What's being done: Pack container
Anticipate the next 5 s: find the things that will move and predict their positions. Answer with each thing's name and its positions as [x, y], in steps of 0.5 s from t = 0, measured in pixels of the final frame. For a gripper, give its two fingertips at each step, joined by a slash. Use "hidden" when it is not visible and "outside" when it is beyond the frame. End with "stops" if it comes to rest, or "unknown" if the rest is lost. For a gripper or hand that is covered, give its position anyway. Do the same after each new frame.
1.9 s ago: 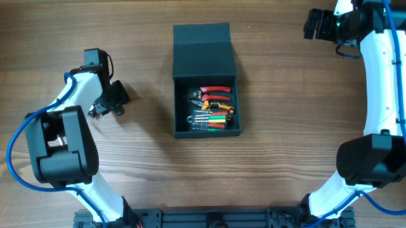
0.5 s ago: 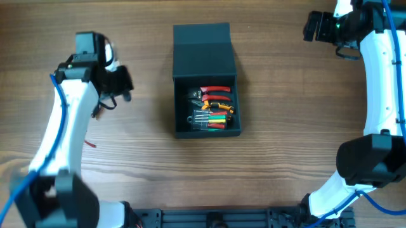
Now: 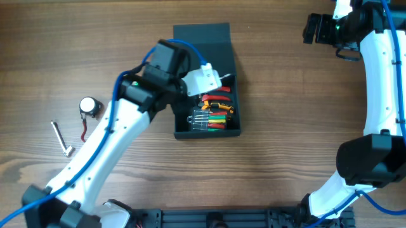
thin black and red screwdriver: [210, 84] hidden hidden [199, 95] stops
robot's left gripper: [196, 89]/[197, 90] [202, 102]/[202, 104] [196, 98]/[200, 115] [178, 70]/[195, 95] [66, 86]/[101, 74] [67, 105]/[95, 89] [76, 110]/[101, 95] [81, 117]/[106, 102] [83, 116]/[105, 103] [84, 114]/[104, 103] [87, 112]/[101, 104]
robot's right gripper: [304, 33]/[338, 38] [304, 33]/[338, 38] [304, 33]/[338, 39] [304, 34]/[338, 39] [304, 34]/[338, 39] [304, 34]/[338, 39] [304, 37]/[337, 41] [304, 39]/[337, 43] [303, 43]/[337, 46] stops

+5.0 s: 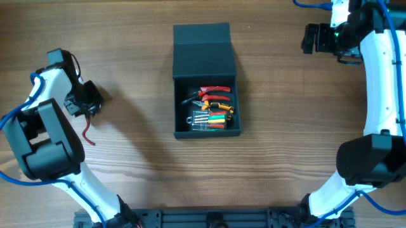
round tape measure with red strap: [91, 106] [91, 106] [91, 106] hidden hidden hidden hidden [202, 101] stops
robot's left gripper: [87, 112]/[101, 104] [87, 112]/[100, 104] [87, 113]/[101, 105] [99, 88]/[115, 83] [192, 70]/[201, 86] [203, 85]/[208, 100] [202, 90]/[209, 110] [200, 88]/[210, 113] [114, 65]/[148, 77] [37, 127]/[66, 103] [51, 149]/[75, 127]

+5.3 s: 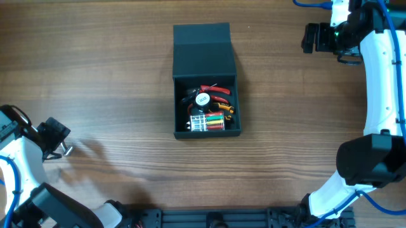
silver socket wrench: [62, 139] [62, 139] [62, 139] [62, 139] [62, 139] [62, 139] [63, 138] [66, 133] [75, 120] [83, 107] [147, 86]
robot's left gripper: [40, 158]/[62, 133] [43, 157]/[65, 132] [48, 151]/[71, 129] [43, 143]/[66, 122] [51, 144]/[74, 126] [55, 141]/[70, 129] [59, 138]/[68, 131] [65, 134]/[65, 133] [65, 134]/[65, 133] [79, 112]/[79, 112] [165, 55]/[165, 55]

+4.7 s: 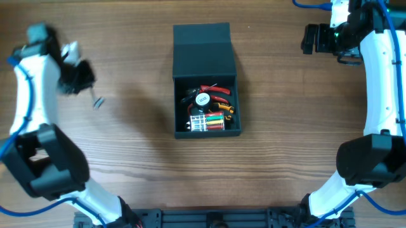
silver socket wrench: [93, 92] [174, 84] [197, 101] [198, 107] [197, 111] [194, 113] stops
robot's left gripper: [93, 84]/[93, 84] [198, 67]/[198, 67] [209, 101]/[209, 102] [207, 112]/[207, 112] [207, 104]/[210, 121] [202, 93]/[209, 113] [165, 46]/[166, 46] [161, 49]/[161, 49] [167, 53]/[167, 53] [169, 66]/[169, 66] [165, 69]/[165, 69]
robot's right gripper: [303, 46]/[336, 48] [303, 46]/[336, 48] [303, 46]/[336, 48] [302, 46]/[336, 49] [302, 46]/[336, 49] [309, 45]/[329, 46] [300, 41]/[300, 41] [269, 52]/[269, 52] [249, 57]/[249, 57] [249, 57]/[249, 57] [254, 58]/[254, 58]

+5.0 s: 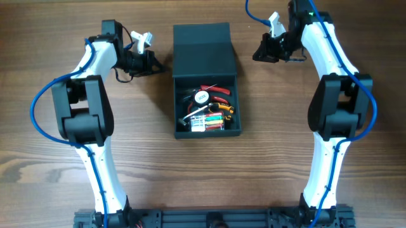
dark box with hinged lid: [206, 81] [206, 81] [206, 81] [204, 81] [204, 82] [204, 81] [205, 79] [208, 81] [210, 88] [209, 108] [209, 108]
robot's left gripper: [165, 69]/[165, 69] [176, 65]/[176, 65] [176, 66]/[176, 66] [176, 67]/[176, 67] [177, 66]/[177, 66] [176, 63]/[176, 63] [176, 54]/[176, 54] [182, 57]/[182, 57] [180, 61]/[180, 61] [168, 70]/[168, 70] [163, 64]/[163, 64]
robot's right gripper: [254, 58]/[254, 58] [248, 65]/[248, 65] [232, 69]/[232, 69] [228, 68]/[228, 68] [229, 69]/[229, 69] [231, 64]/[231, 64] [233, 55]/[233, 55] [240, 53]/[240, 53] [252, 48]/[252, 48] [269, 37]/[270, 36] [287, 26]/[287, 26]

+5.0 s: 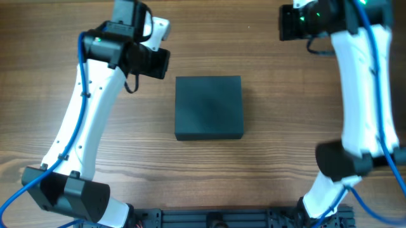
robot's left gripper: [163, 64]/[163, 64] [174, 57]/[174, 57] [185, 60]/[185, 60] [187, 60]/[187, 60] [188, 69]/[188, 69] [188, 76]/[189, 76] [192, 84]/[192, 84] [191, 82]/[193, 83] [137, 52]/[167, 57] [82, 45]/[116, 41] [91, 72]/[127, 70]
robot's right gripper: [287, 26]/[287, 26] [281, 55]/[281, 55] [248, 82]/[249, 82] [226, 103]/[226, 103] [223, 117]/[223, 117] [226, 117]/[227, 117] [227, 117]/[227, 117] [225, 113]/[227, 113] [260, 35]/[292, 36] [313, 40]/[348, 47] [305, 92]/[339, 97]

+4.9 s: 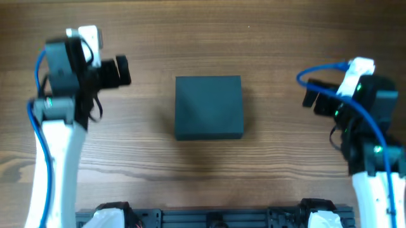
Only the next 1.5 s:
robot's left gripper: [90, 66]/[126, 64] [96, 87]/[131, 85] stops
robot's right gripper: [309, 83]/[345, 89] [301, 90]/[335, 93] [299, 92]/[332, 95] [297, 94]/[330, 97]

